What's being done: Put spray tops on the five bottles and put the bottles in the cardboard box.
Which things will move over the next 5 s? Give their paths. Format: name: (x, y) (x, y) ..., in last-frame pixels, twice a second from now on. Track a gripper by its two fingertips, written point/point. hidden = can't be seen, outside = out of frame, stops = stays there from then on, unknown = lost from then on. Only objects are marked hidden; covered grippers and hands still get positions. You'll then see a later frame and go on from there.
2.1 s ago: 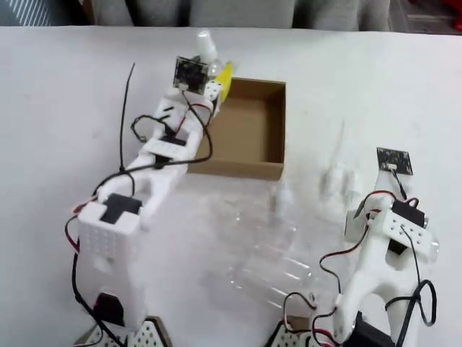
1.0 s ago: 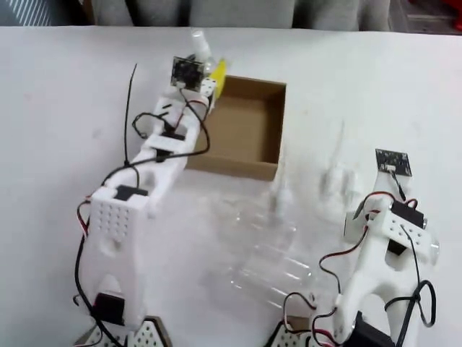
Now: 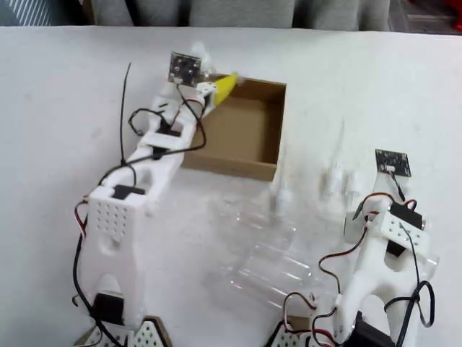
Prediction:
clear plastic bottle: (260, 224) (260, 224) (260, 224) (260, 224) (260, 224) (260, 224) (260, 224) (260, 224) (251, 225) (225, 224) (196, 221)
clear plastic bottle: (274, 266) (274, 266) (274, 266) (274, 266) (274, 266) (274, 266) (274, 266) (274, 266) (274, 265) (278, 254) (284, 241)
clear plastic bottle: (255, 288) (255, 288) (255, 288) (255, 288) (255, 288) (255, 288) (248, 288) (247, 288) (245, 291) stops
left gripper: (193, 59)/(239, 75) (190, 63)/(236, 81) (183, 68)/(233, 85) (162, 93)/(205, 105) (127, 141)/(144, 143) (105, 195)/(119, 198) (101, 207)/(115, 210) (102, 208)/(117, 212) (103, 208)/(117, 212) (95, 209)/(109, 211) (86, 211)/(99, 211)
right gripper: (363, 218)/(375, 221) (363, 218)/(375, 221) (363, 218)/(375, 221) (365, 214)/(377, 217) (369, 204)/(382, 207) (316, 201)/(328, 196) (256, 222)/(265, 212) (247, 229)/(257, 218) (240, 226)/(252, 214) (216, 223)/(230, 210) (189, 220)/(204, 206)

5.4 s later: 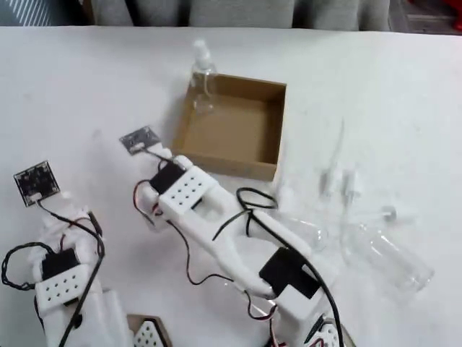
clear plastic bottle: (172, 219) (167, 220) (167, 223) (168, 223) (173, 219) (179, 216) (182, 213) (178, 214) stops
left gripper: (78, 212)/(92, 210) (90, 208)/(105, 207) (107, 187)/(149, 189) (128, 194)/(171, 201) (134, 194)/(181, 199) (140, 194)/(190, 197) (145, 194)/(197, 196) (146, 197)/(191, 198) (147, 205)/(193, 194) (150, 205)/(194, 191) (153, 206)/(197, 192)
right gripper: (167, 217)/(183, 203) (223, 169)/(241, 159) (274, 178)/(296, 176) stops

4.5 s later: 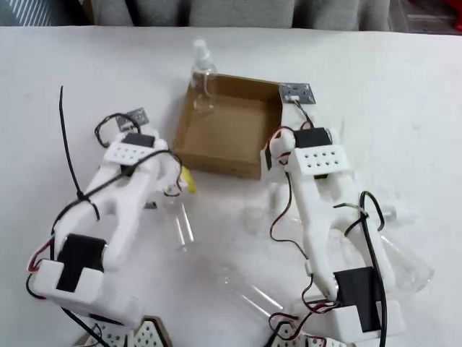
clear plastic bottle: (177, 214) (178, 213) (179, 213) (176, 212) (167, 212) (159, 212) stops
white spray top: (282, 192) (282, 192) (282, 192) (282, 192) (282, 192) (282, 192) (282, 192) (328, 191) (386, 216) (433, 236) (445, 241)
left gripper: (150, 205)/(194, 191) (153, 206)/(197, 192) (157, 206)/(200, 193) (158, 205)/(198, 194) (154, 201)/(191, 196) (151, 197)/(184, 197) stops
right gripper: (276, 178)/(297, 176) (277, 179)/(299, 178) (277, 180)/(300, 179) (279, 182)/(302, 180) (281, 185)/(304, 184) (283, 188)/(306, 187) (276, 197)/(292, 195) (322, 194)/(338, 196) (386, 221)/(399, 228) (439, 244)/(449, 253) (449, 247)/(458, 257)

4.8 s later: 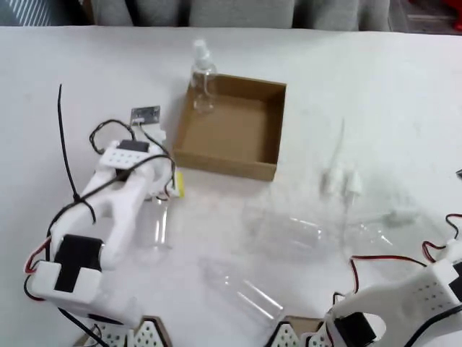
white spray top: (439, 238) (452, 244) (458, 248) (458, 249) hidden (458, 198) (455, 197) (454, 195) (449, 200) hidden hidden
white spray top: (390, 215) (390, 215) (390, 215) (390, 215) (390, 215) (390, 215) (390, 215) (390, 215) (390, 215) (394, 224) hidden
right gripper: (444, 244)/(455, 254) (453, 250)/(461, 260) outside outside outside outside outside outside outside (446, 207)/(458, 217) (440, 198)/(452, 208)

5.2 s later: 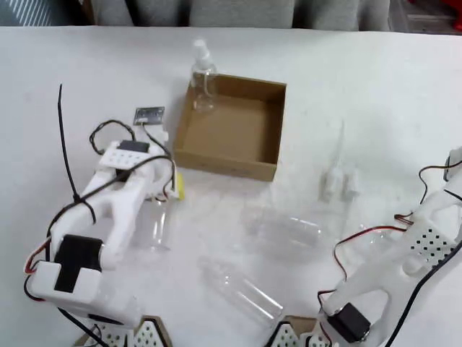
right gripper: (435, 192)/(448, 202) (429, 205)/(441, 215) (427, 208)/(439, 218) (429, 210)/(441, 221) (432, 213)/(443, 224) (428, 215)/(440, 225) (424, 217)/(436, 227) (421, 219)/(433, 229) (420, 220)/(432, 230) (420, 217)/(432, 228) (425, 217)/(437, 227)

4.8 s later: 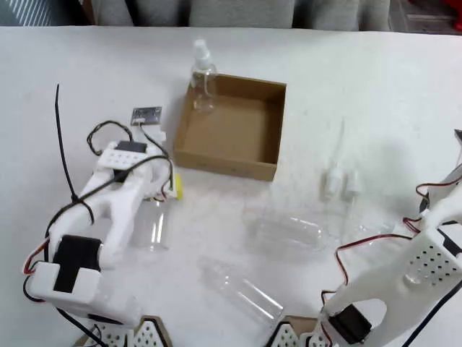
clear plastic bottle: (154, 212) (152, 212) (152, 212) (146, 213) (140, 215) (137, 216) (136, 218) (135, 216) (134, 213) (133, 211) (147, 213)
left gripper: (147, 199)/(180, 199) (142, 200)/(182, 200) (137, 206)/(191, 202) (134, 201)/(182, 204) (131, 197)/(174, 206) (130, 193)/(170, 207) (132, 192)/(172, 205) (136, 192)/(171, 206) (139, 192)/(169, 207) (143, 192)/(168, 207) (141, 187)/(177, 193)
right gripper: (422, 214)/(434, 224) (430, 222)/(443, 232) stops

